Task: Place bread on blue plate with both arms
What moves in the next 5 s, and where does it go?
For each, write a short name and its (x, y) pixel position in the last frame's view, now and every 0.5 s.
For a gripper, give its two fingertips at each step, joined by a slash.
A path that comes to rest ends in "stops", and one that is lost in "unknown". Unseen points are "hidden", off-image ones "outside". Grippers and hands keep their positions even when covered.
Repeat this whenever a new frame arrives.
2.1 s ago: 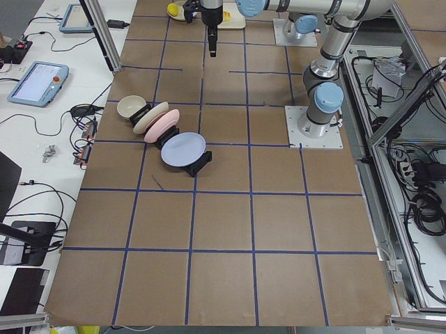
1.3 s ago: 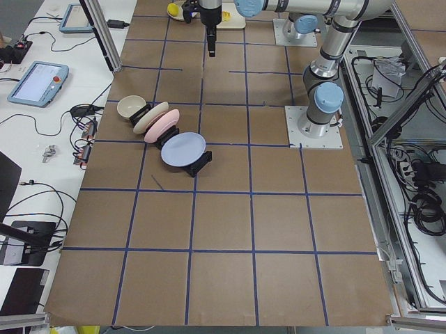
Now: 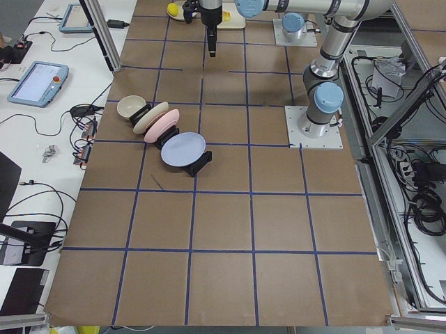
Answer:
robot's left gripper: (213, 57)/(213, 42) (213, 57)/(213, 42) (213, 57)/(213, 42) (212, 59)/(213, 44) (206, 93)/(207, 76) (196, 143)/(197, 122) (175, 174)/(179, 154) (174, 175)/(177, 156) (178, 173)/(179, 161) (178, 165)/(179, 164) (181, 158)/(181, 156)
robot's right gripper: (219, 11)/(219, 2) (218, 18)/(217, 9) (217, 21)/(216, 13) (216, 20)/(216, 16) (215, 8)/(215, 6) outside outside outside outside outside outside

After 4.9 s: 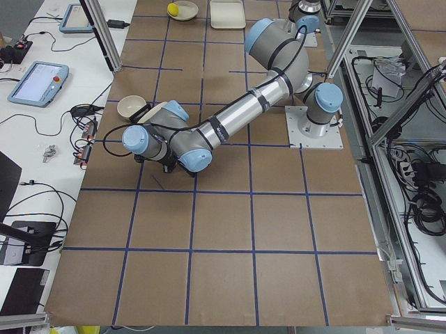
blue plate: hidden (193, 120) (196, 107) (201, 85) (206, 63) (201, 65) (196, 67) stops
yellow ridged bread: hidden hidden hidden hidden hidden hidden hidden (217, 8) (205, 36) (198, 50) (194, 56)
robot's left gripper: (179, 161)/(179, 159) (190, 143)/(190, 142) (207, 114)/(207, 112) (206, 88)/(206, 86) (197, 75)/(197, 74) (190, 70)/(190, 69) (187, 72)/(188, 69) (181, 78)/(185, 64) (190, 75)/(194, 60) (200, 55)/(203, 40) (208, 51)/(210, 36)
robot's right gripper: outside outside outside outside outside outside outside (214, 9)/(214, 8) (201, 40)/(202, 39) (192, 56)/(193, 55) (192, 59)/(192, 58)

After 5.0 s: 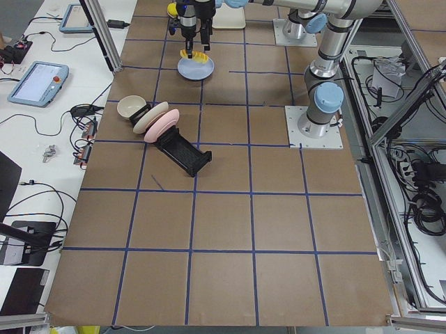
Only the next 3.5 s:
robot's right gripper: (192, 59)/(192, 58) (192, 61)/(192, 60) (193, 65)/(194, 59) (191, 62)/(192, 53) (180, 36)/(181, 25) (186, 4)/outside outside outside

